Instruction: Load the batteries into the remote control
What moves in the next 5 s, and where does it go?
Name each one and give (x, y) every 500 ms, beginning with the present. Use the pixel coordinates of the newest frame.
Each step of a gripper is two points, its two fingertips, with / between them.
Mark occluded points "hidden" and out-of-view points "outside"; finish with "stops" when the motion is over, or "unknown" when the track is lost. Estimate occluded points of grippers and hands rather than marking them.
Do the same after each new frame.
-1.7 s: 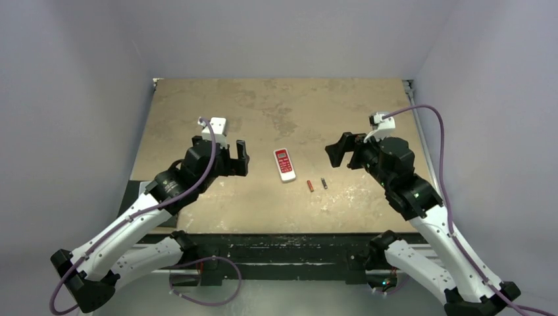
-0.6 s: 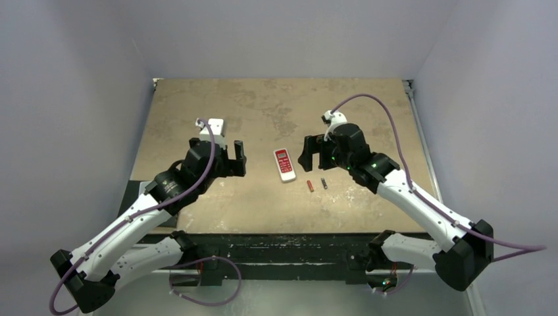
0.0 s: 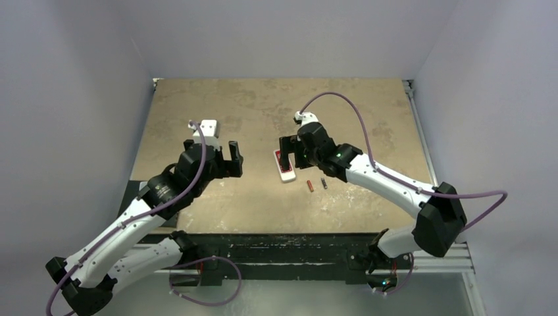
robot's left gripper: (213, 156)/(242, 158) (209, 158)/(238, 160) (207, 160)/(236, 161) (207, 160)/(236, 162) (206, 161)/(236, 162) (206, 161)/(235, 162) (207, 161)/(236, 162) (211, 161)/(240, 164) (231, 165)/(256, 173) (259, 177)/(278, 181) (264, 174)/(274, 172)
robot's right gripper: (281, 161)/(305, 156) (276, 167)/(300, 162) (274, 172)/(297, 167) (275, 175)/(295, 171) (281, 173)/(297, 170) (282, 173)/(296, 170) (277, 167)/(292, 164) (277, 168)/(291, 163) (285, 183)/(297, 174) (297, 186)/(307, 173) (304, 184)/(314, 169)

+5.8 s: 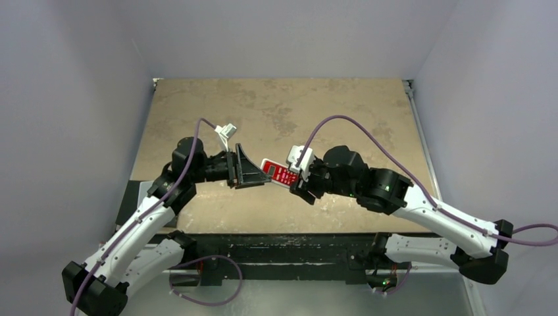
red and white remote control: (282, 174) (277, 178) (273, 183) (273, 184) (274, 183) (271, 177) (262, 170) (259, 170) (259, 172) (262, 172) (265, 171)
robot's left gripper: (265, 181)/(270, 177) (266, 183)/(271, 180) (265, 185)/(269, 183) (265, 185)/(266, 184) (264, 184)/(266, 183) (262, 177)/(264, 176) (254, 172)/(255, 170) (250, 172)/(251, 170) (251, 175)/(252, 173) stops
robot's right gripper: (291, 189)/(298, 170) (286, 191)/(292, 173) (281, 196)/(286, 178) (283, 197)/(289, 179) (284, 199)/(290, 177) (288, 201)/(298, 169) (279, 193)/(287, 161) (261, 198)/(267, 168) (261, 187)/(267, 164) (263, 181)/(266, 167) (266, 174)/(266, 172)

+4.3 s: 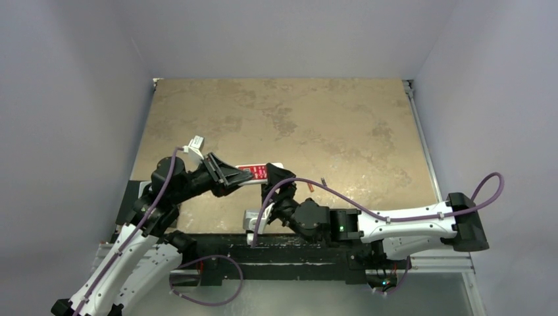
red and white remote control: (260, 173) (263, 172) (267, 171) (272, 172) (277, 177) (282, 182) (277, 185) (278, 204) (276, 212) (272, 213) (270, 207)
robot's left gripper: (251, 177)/(252, 174) (253, 176)/(253, 174) (255, 176)/(256, 173) (253, 175)/(259, 168) (246, 173)/(263, 173) (235, 165)/(252, 177) (236, 169)/(252, 186) (251, 179)/(257, 201) (259, 194)/(258, 217) (259, 203)/(258, 212) (259, 202)/(259, 206)
robot's right gripper: (261, 184)/(265, 165) (264, 176)/(265, 172) (267, 175)/(268, 172) (279, 173)/(280, 170) (290, 178)/(292, 173) (289, 188)/(291, 183) (282, 190)/(284, 185) (282, 211)/(283, 206) (278, 217)/(278, 212) (272, 214)/(273, 210) (274, 213)/(276, 201)

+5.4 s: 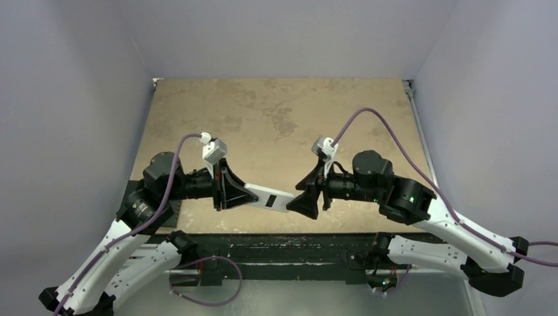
red and white remote control: (269, 199) (267, 191) (265, 185) (266, 185) (266, 184) (266, 183) (266, 181) (266, 179) (262, 178) (259, 180) (262, 186)
white battery cover: (288, 203) (286, 194) (285, 186) (285, 185) (286, 184) (289, 184) (294, 184) (299, 183) (301, 181) (309, 171) (315, 162)
robot's left gripper: (258, 192)/(259, 196) (253, 183)/(255, 186) (254, 183)/(255, 185) (254, 182)/(255, 184) (255, 182)/(256, 183) (255, 181)/(257, 183) (258, 182)/(259, 184) (256, 177)/(258, 178) (253, 176)/(255, 177) (248, 177)/(250, 178) (254, 187)/(256, 188)
robot's right gripper: (287, 204)/(296, 185) (294, 196)/(304, 186) (287, 188)/(294, 183) (285, 185)/(290, 181) (284, 183)/(288, 180) (285, 182)/(288, 180) (291, 185)/(293, 183) (299, 182)/(300, 182) (300, 182)/(300, 182) (308, 171)/(309, 171) (318, 159)/(318, 159)

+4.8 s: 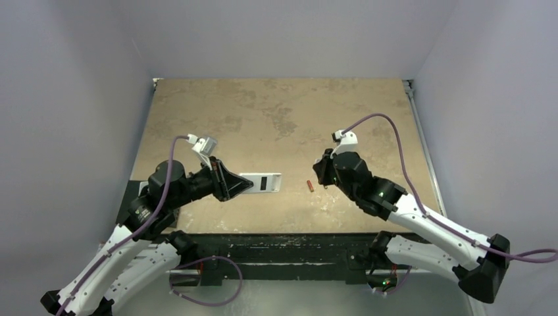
red and white remote control: (260, 182) (265, 190) (268, 194) (269, 194) (269, 194) (271, 194) (274, 194) (277, 197) (281, 204) (281, 207) (277, 205)
robot's left gripper: (250, 180)/(253, 182) (255, 187)/(257, 188) (258, 190)/(260, 191) (259, 189)/(261, 191) (259, 190)/(261, 191) (259, 191)/(261, 193) (262, 191)/(263, 192) (268, 193)/(270, 194) (276, 199)/(278, 199) (275, 203)/(277, 203) (268, 203)/(270, 202)
robot's right gripper: (315, 165)/(316, 165) (316, 158)/(316, 158) (311, 160)/(311, 160) (310, 156)/(314, 158) (316, 157)/(322, 160) (322, 163)/(329, 165) (325, 170)/(332, 169) (330, 176)/(337, 174) (312, 189)/(321, 186) (312, 182)/(323, 180) (311, 182)/(323, 181)

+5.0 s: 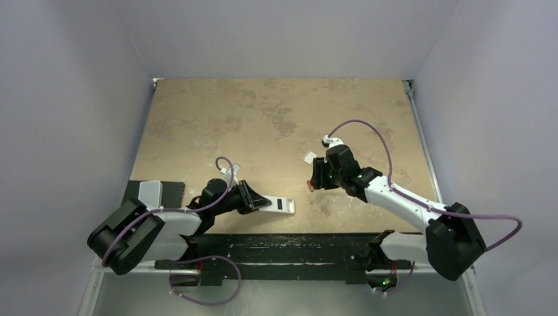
robot's left gripper: (268, 202)/(269, 201) (260, 207)/(267, 202) (253, 206)/(265, 201) (249, 209)/(262, 204) (244, 214)/(258, 208) (240, 215)/(256, 210) (239, 214)/(254, 209) (239, 213)/(255, 209) (240, 214)/(256, 210) stops
robot's right gripper: (311, 182)/(323, 180) (310, 179)/(322, 177) (308, 184)/(320, 182) (305, 188)/(317, 186) (301, 190)/(313, 187) (295, 193)/(307, 190) (290, 192)/(301, 190) (293, 185)/(305, 180) (297, 181)/(307, 170) (306, 187)/(309, 173) (304, 190)/(304, 177)

